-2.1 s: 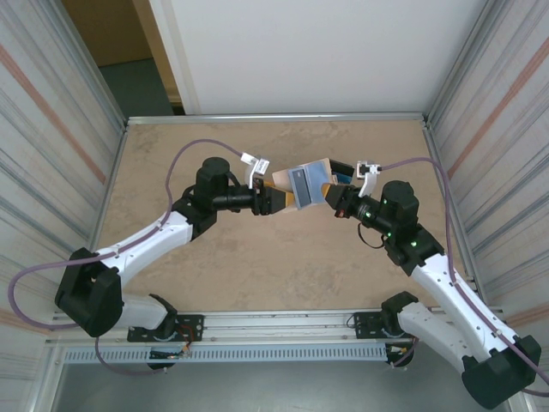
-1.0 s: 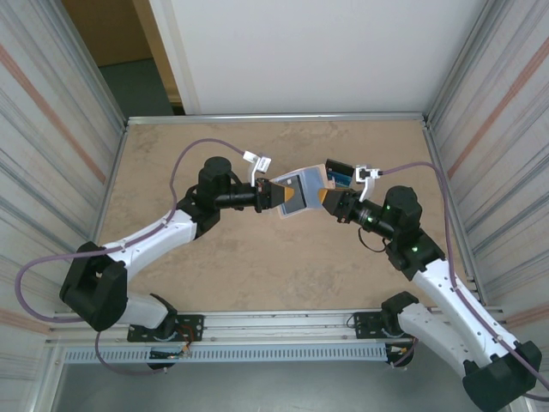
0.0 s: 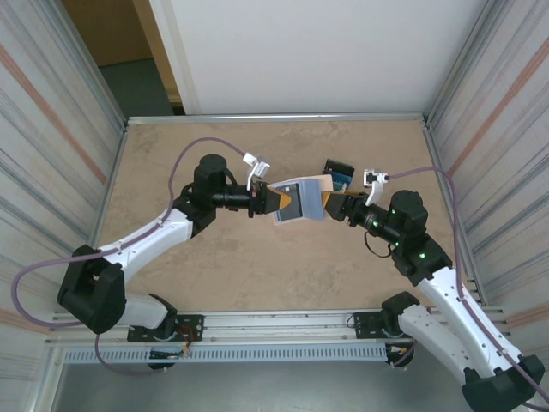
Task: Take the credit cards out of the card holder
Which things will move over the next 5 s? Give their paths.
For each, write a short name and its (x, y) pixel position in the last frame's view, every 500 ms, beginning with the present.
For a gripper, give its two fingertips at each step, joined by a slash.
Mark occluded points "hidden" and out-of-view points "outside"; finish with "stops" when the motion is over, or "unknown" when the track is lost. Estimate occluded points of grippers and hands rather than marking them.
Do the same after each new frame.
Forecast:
pink card holder with blue sleeves: (303, 199) (302, 198) (299, 203) (295, 208) (304, 225) (306, 234) (303, 235) stops
black credit card: (288, 202) (287, 200) (285, 205) (283, 209) (293, 225) (295, 234) (293, 234) stops
robot's left gripper: (290, 197)/(291, 199) (289, 195)/(290, 197) (288, 193)/(289, 194) (284, 205)/(286, 206) (297, 224)/(298, 224) (298, 230)/(300, 231) (294, 231)/(296, 231) (281, 224)/(291, 224) (270, 225)/(284, 229) (275, 226)/(285, 229) (278, 226)/(286, 229)
robot's right gripper: (326, 191)/(338, 191) (323, 193)/(342, 192) (326, 191)/(348, 191) (343, 191)/(370, 195) (339, 197)/(364, 201) (332, 197)/(356, 203) (327, 199)/(350, 206) (325, 201)/(345, 208) (317, 213)/(328, 218) (305, 229)/(310, 232) (301, 233)/(305, 235)

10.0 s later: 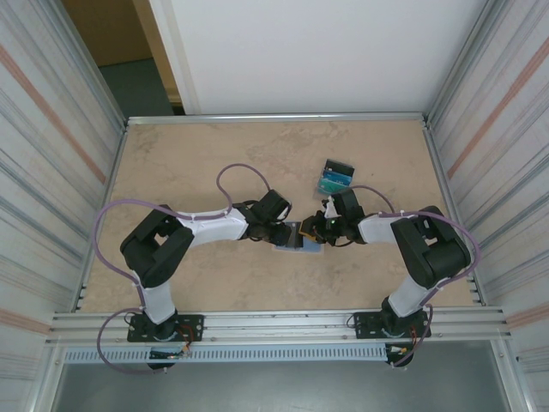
black credit card: (294, 235) (293, 233) (294, 234) (303, 233) (303, 232) (303, 232) (312, 216) (322, 200) (330, 186) (334, 174) (337, 168)
robot's left gripper: (278, 232)/(287, 235) (278, 232)/(287, 235) (278, 232)/(287, 234) (279, 232)/(287, 234) (279, 231)/(287, 234) (280, 231)/(288, 234) (280, 232)/(288, 233) (276, 229)/(288, 233) (265, 210)/(293, 218) (245, 201)/(274, 208) (242, 198)/(271, 204)
robot's right gripper: (301, 230)/(304, 232) (299, 227)/(301, 229) (303, 229)/(303, 229) (312, 229)/(312, 229) (308, 225)/(310, 227) (303, 228)/(305, 230) (310, 229)/(310, 229) (323, 208)/(323, 208) (341, 175)/(341, 175) (346, 157)/(346, 157) (343, 156)/(343, 156)

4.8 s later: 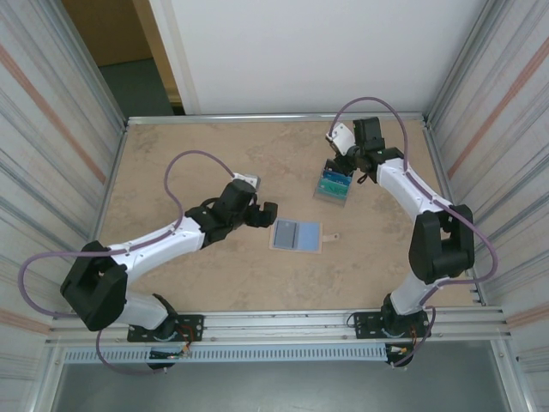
robot's left gripper: (243, 200)/(272, 206) (240, 198)/(270, 203) (239, 198)/(268, 202) (235, 198)/(264, 200) (236, 200)/(264, 201) (236, 200)/(265, 202) (238, 198)/(266, 200) (238, 198)/(266, 200) (230, 195)/(258, 194) (220, 199)/(248, 197) (202, 199)/(231, 195)
robot's right gripper: (344, 152)/(344, 152) (343, 162)/(343, 162) (344, 162)/(345, 162) (344, 166)/(344, 166) (340, 170)/(340, 170) (336, 171)/(336, 171) (338, 170)/(341, 167) (349, 158)/(353, 156) (349, 163)/(358, 162) (306, 214)/(329, 212) (272, 231)/(303, 225)

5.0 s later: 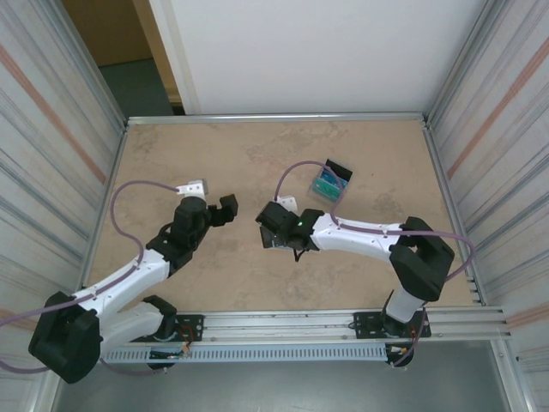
robot's left gripper: (201, 199)/(230, 195) (192, 202)/(221, 196) (193, 204)/(222, 198) (195, 205)/(223, 200) (195, 204)/(224, 198) (195, 203)/(224, 198) (195, 202)/(224, 197) (195, 202)/(224, 197) (195, 201)/(224, 196) (203, 198)/(233, 195) (215, 196)/(245, 196)
robot's right gripper: (272, 231)/(302, 225) (269, 235)/(292, 230) (274, 234)/(292, 230) (277, 235)/(290, 233) (285, 236)/(294, 235) (277, 244)/(289, 241) (276, 244)/(286, 240) (278, 247)/(286, 244) (278, 246)/(286, 244) (281, 245)/(284, 244) (288, 244)/(289, 244)

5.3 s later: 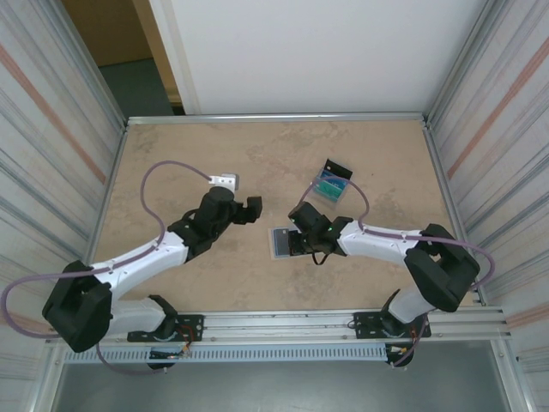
robot's left gripper: (226, 194)/(256, 196) (240, 198)/(269, 204) (247, 208)/(276, 218) (252, 219)/(279, 229) (253, 223)/(280, 234) (252, 225)/(278, 236) stops
robot's right gripper: (294, 243)/(295, 242) (307, 240)/(311, 240) (323, 237)/(328, 238) (315, 236)/(319, 237) (308, 237)/(312, 238) (315, 243)/(319, 244) (317, 234)/(321, 236) (309, 231)/(313, 233) (303, 238)/(307, 239) (296, 235)/(299, 237) (294, 235)/(296, 236)

